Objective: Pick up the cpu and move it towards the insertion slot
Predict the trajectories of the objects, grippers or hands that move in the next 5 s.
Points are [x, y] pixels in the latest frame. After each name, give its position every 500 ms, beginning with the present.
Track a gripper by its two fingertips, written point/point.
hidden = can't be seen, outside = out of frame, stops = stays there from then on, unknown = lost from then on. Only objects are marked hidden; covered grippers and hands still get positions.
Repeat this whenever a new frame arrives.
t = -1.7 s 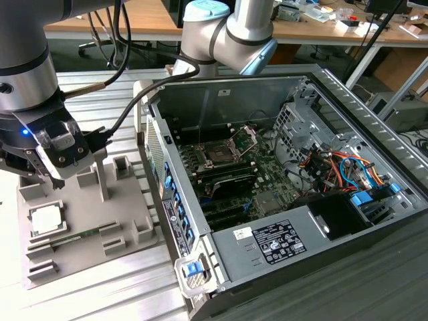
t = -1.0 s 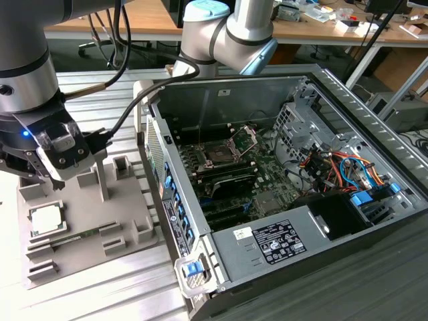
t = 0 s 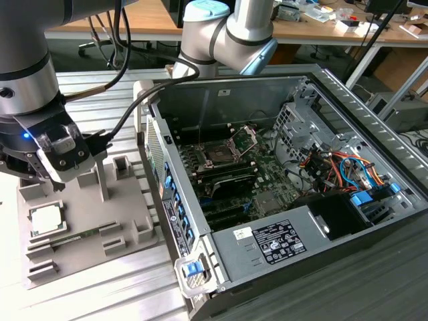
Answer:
gripper: [60, 184]/[60, 184] [60, 185]/[60, 185] [60, 186]/[60, 186] [59, 187]/[59, 187] [59, 188]/[59, 188] [59, 189]/[59, 189] [58, 193]/[57, 193] stops

